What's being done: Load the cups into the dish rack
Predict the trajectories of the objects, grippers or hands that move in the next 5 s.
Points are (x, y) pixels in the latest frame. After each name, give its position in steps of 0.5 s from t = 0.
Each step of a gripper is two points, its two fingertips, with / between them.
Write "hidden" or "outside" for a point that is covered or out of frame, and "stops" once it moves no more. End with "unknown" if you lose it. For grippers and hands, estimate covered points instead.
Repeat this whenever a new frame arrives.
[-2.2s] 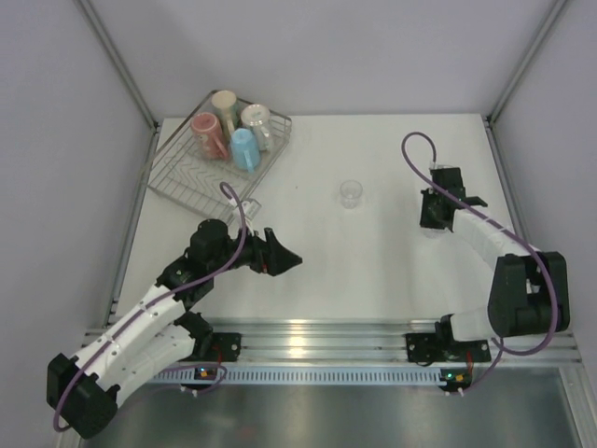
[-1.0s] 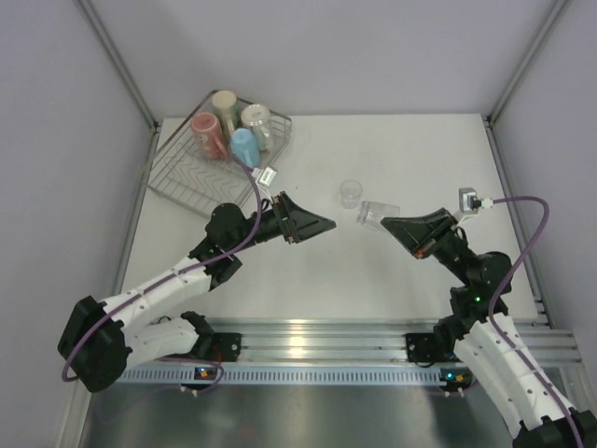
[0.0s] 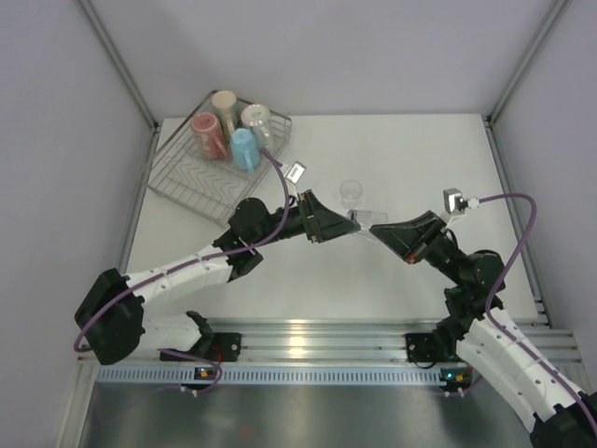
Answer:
clear plastic cup: (368, 224) (367, 224) (347, 210) hidden hidden hidden hidden hidden hidden (173, 184) hidden
robot's left gripper: (356, 224)/(360, 225) (358, 224)/(361, 224) (335, 211)/(344, 211) (246, 164)/(264, 162) (192, 165)/(209, 159) (171, 174)/(187, 167) (166, 181)/(181, 173) (170, 188)/(185, 181) (168, 191)/(185, 183) (164, 190)/(188, 178) (193, 167)/(220, 158)
robot's right gripper: (372, 226)/(372, 225) (369, 228)/(369, 226) (370, 238)/(376, 228) (369, 239)/(382, 229) (369, 243)/(385, 233) (374, 248)/(390, 235) (375, 250)/(394, 237) (376, 250)/(396, 238) (377, 249)/(397, 238) (378, 244)/(399, 234) (371, 224)/(397, 220)

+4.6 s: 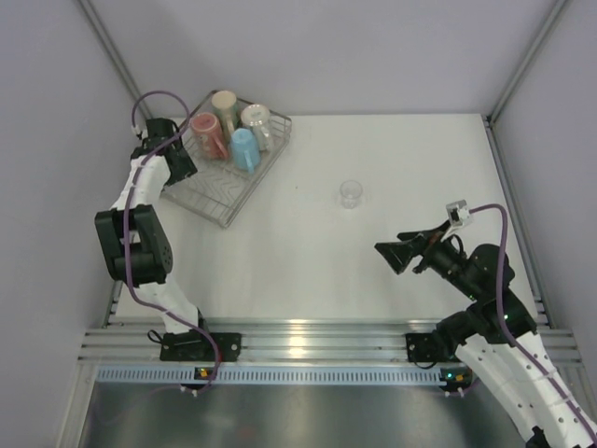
clear plastic cup: (351, 194) (351, 194) (351, 194) (351, 194) (352, 196) (355, 206) (354, 208) (349, 209) (337, 220) (327, 230) (318, 221)
robot's left gripper: (164, 189)/(187, 177) (212, 172)/(240, 166) (267, 225)/(289, 226) (266, 233)/(287, 236) (264, 233)/(285, 236) (265, 234)/(285, 235) (286, 230)/(297, 228) (307, 218)/(310, 218) (322, 221)/(321, 225) (323, 220)/(321, 221) (317, 223)/(316, 223)
robot's right gripper: (377, 243)/(398, 234) (370, 220)/(397, 217) (361, 201)/(381, 199) (357, 183)/(372, 180) (360, 194)/(364, 193) (367, 199)/(368, 199) (356, 216)/(357, 216) (358, 200)/(358, 200) (345, 211)/(345, 211) (333, 219)/(333, 219) (332, 227)/(335, 220)

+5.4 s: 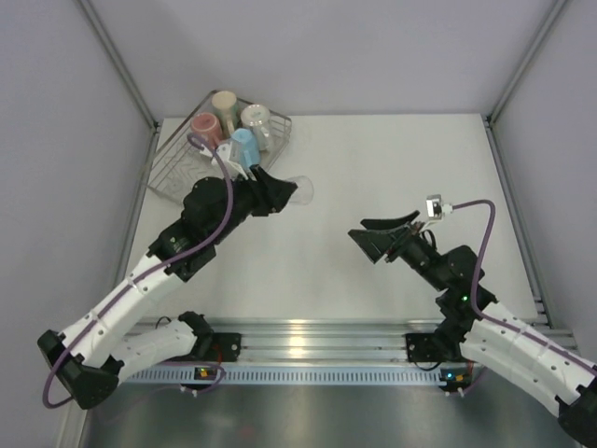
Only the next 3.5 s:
clear plastic cup: (297, 190) hidden hidden hidden hidden (201, 187) stops
robot's left gripper: (279, 186)/(294, 185) (207, 172)/(226, 168) (189, 187)/(206, 183) (191, 189)/(207, 185) (192, 191)/(208, 186) (193, 194)/(212, 189) (186, 192)/(215, 183) (220, 165)/(248, 160)
robot's right gripper: (350, 229)/(362, 220) (355, 232)/(374, 223) (366, 231)/(389, 221) (370, 236)/(394, 225) (372, 236)/(397, 226) (382, 233)/(409, 224) (387, 230)/(414, 223) (395, 207)/(428, 211)

